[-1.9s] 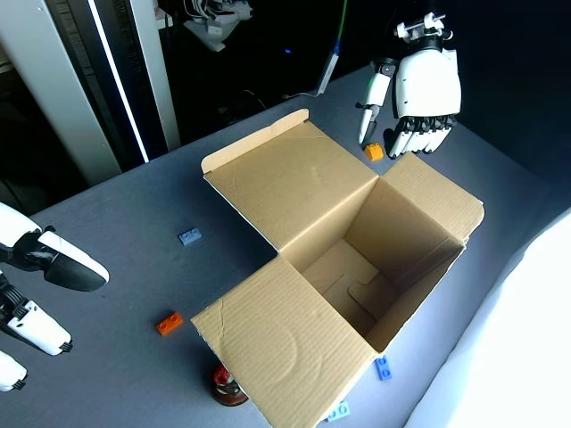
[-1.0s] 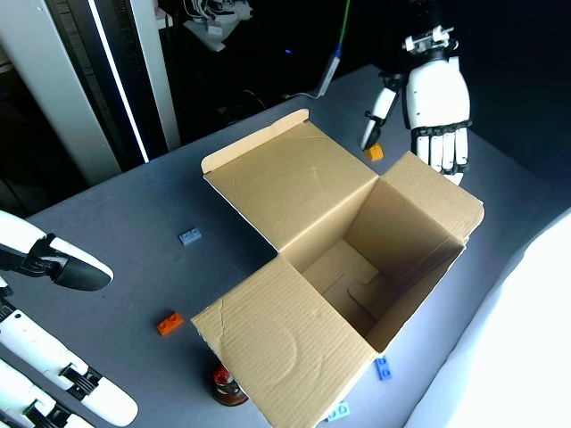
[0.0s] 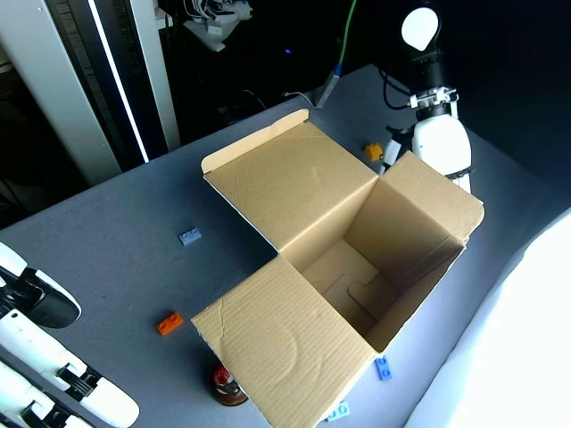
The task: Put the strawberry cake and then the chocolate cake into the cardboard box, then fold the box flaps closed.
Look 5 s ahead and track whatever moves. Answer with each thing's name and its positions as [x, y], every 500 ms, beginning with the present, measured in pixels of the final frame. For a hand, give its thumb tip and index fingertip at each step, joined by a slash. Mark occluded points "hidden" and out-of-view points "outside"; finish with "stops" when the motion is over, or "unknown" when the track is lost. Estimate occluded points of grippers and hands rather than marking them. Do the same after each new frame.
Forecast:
strawberry cake: hidden hidden hidden hidden hidden hidden hidden [438, 178] [462, 172] [485, 165] [513, 151]
left robot hand: [77, 315]/[135, 418] [82, 310]/[141, 410] [87, 306]/[148, 402] [90, 303]/[151, 398] [91, 302]/[151, 398] [92, 301]/[152, 397] [93, 300]/[153, 397] [94, 298]/[154, 395] [96, 299]/[154, 395] [92, 304]/[153, 397] [95, 301]/[157, 389]
right robot hand: [378, 188]/[435, 225] [376, 199]/[425, 231] [374, 210]/[414, 238] [375, 214]/[407, 240] [378, 215]/[403, 240] [379, 214]/[401, 239] [386, 204]/[412, 231] [407, 184]/[441, 213] [434, 169]/[471, 204] [453, 168]/[491, 202] [475, 159]/[521, 191]

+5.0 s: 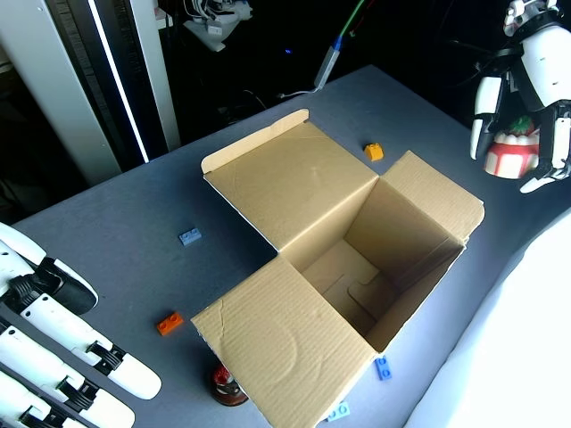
strawberry cake: [513, 151] [488, 152] [449, 167] [423, 183] [406, 201] [389, 218] [372, 235] [355, 252] [341, 266] stops
left robot hand: [95, 301]/[157, 389] [95, 301]/[157, 389] [93, 303]/[156, 389] [93, 303]/[156, 390] [94, 303]/[156, 390] [95, 302]/[155, 391] [105, 305]/[159, 402] [116, 307]/[163, 413] [132, 311]/[175, 422] [167, 322]/[219, 425] [203, 332]/[263, 426]
right robot hand: [475, 159]/[521, 191] [450, 160]/[492, 194] [417, 178]/[447, 203] [392, 191]/[410, 222] [374, 201]/[377, 247] [355, 211]/[344, 272] [375, 210]/[393, 275] [395, 209]/[443, 278] [413, 204]/[483, 274] [420, 184]/[489, 245] [427, 164]/[495, 217]

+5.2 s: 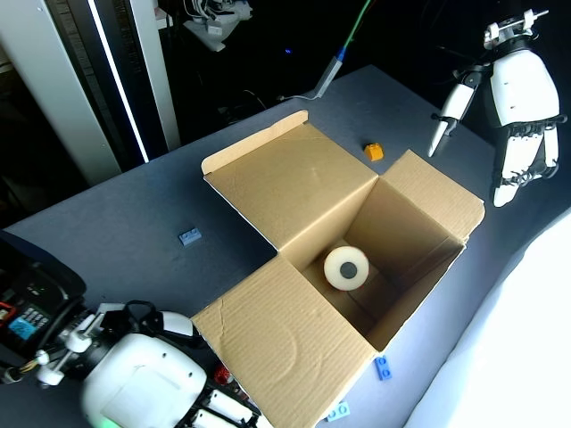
chocolate cake: [231, 383] [232, 383] [233, 383] [232, 383] [229, 381] [226, 379] [207, 374] [174, 380] [141, 396] [187, 365] [265, 297]
left robot hand: [217, 336]/[281, 426] [222, 341]/[278, 424] [227, 345]/[274, 419] [229, 348]/[269, 416] [227, 349]/[262, 414] [224, 349]/[255, 412] [211, 347]/[235, 412] [187, 350]/[211, 419] [160, 358]/[189, 426] [199, 330]/[240, 401] [279, 257]/[330, 310]
right robot hand: [430, 156]/[497, 205] [418, 149]/[480, 196] [406, 142]/[463, 187] [396, 136]/[451, 180] [390, 131]/[444, 177] [384, 127]/[437, 174] [381, 125]/[433, 174] [379, 126]/[430, 172] [377, 127]/[425, 168] [385, 127]/[431, 174] [387, 127]/[432, 176]

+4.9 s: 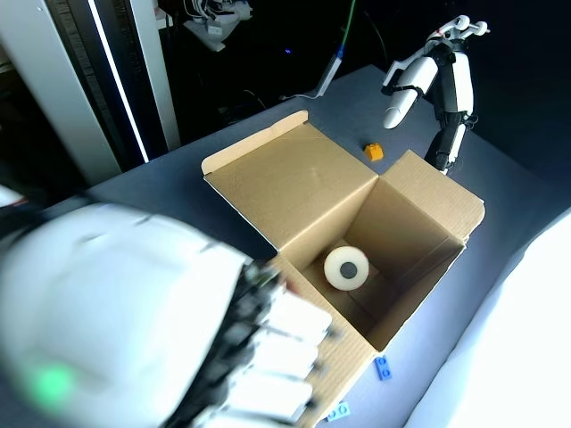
chocolate cake: [265, 297] hidden hidden hidden hidden hidden hidden hidden hidden hidden [351, 325]
left robot hand: [268, 267]/[319, 325] [322, 217]/[372, 249] [354, 203]/[401, 228] [365, 211]/[417, 242] [352, 208]/[441, 249] [338, 204]/[465, 255] [329, 189]/[466, 261] [312, 187]/[446, 276] [254, 242]/[360, 330] [197, 298]/[274, 384] [159, 337]/[213, 422]
right robot hand: [387, 127]/[433, 177] [386, 127]/[431, 175] [384, 129]/[431, 173] [382, 130]/[431, 173] [386, 128]/[434, 173] [389, 126]/[436, 174] [383, 116]/[422, 185] [374, 108]/[405, 199] [364, 113]/[390, 206] [354, 119]/[375, 213] [354, 122]/[369, 217]

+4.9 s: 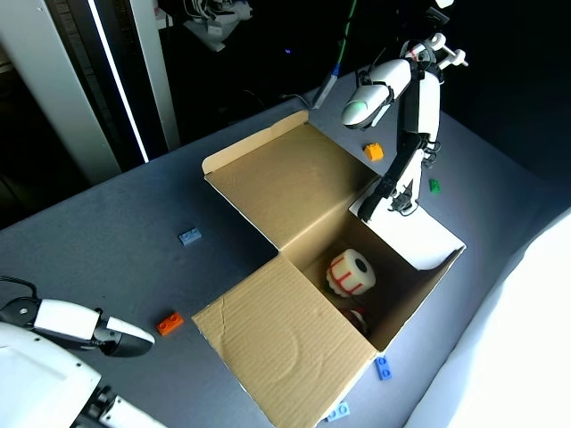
cardboard box: [327, 267] [329, 266] [330, 265] [332, 255] [334, 244] [334, 245] [334, 248] [334, 249] [334, 247] [334, 244] [335, 233]
left robot hand: [152, 342]/[205, 426] [186, 314]/[244, 399] [221, 285]/[283, 370] [253, 253]/[327, 332] [277, 221]/[350, 287] [285, 204]/[343, 261] [285, 205]/[342, 262] [271, 217]/[327, 285] [236, 247]/[290, 341] [202, 276]/[252, 398] [188, 244]/[236, 366]
right robot hand: [346, 123]/[363, 219] [387, 116]/[393, 206] [429, 109]/[423, 193] [425, 111]/[420, 182] [395, 111]/[391, 172] [377, 102]/[365, 166] [368, 100]/[353, 163] [361, 97]/[345, 159] [359, 96]/[344, 156] [356, 95]/[343, 152] [362, 85]/[354, 150]

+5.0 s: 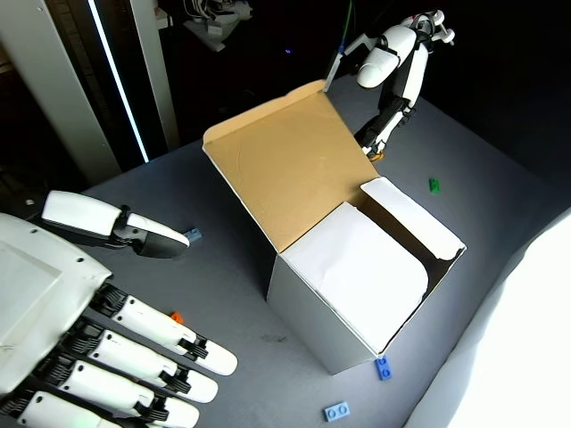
cardboard box: [335, 233] [359, 240] [363, 252] [368, 263] [370, 271] stops
left robot hand: [188, 244]/[236, 366] [185, 242]/[233, 358] [184, 242]/[232, 358] [183, 242]/[231, 357] [182, 243]/[231, 357] [182, 243]/[231, 357] [182, 244]/[232, 357] [181, 244]/[231, 357] [183, 240]/[222, 347] [184, 229]/[182, 310] [184, 228]/[167, 302]
right robot hand: [362, 85]/[354, 150] [393, 81]/[379, 156] [400, 75]/[395, 167] [407, 68]/[410, 179] [392, 87]/[411, 203] [365, 137]/[398, 238] [365, 156]/[395, 250] [367, 134]/[400, 230] [358, 99]/[389, 184] [344, 87]/[377, 132] [325, 86]/[359, 119]

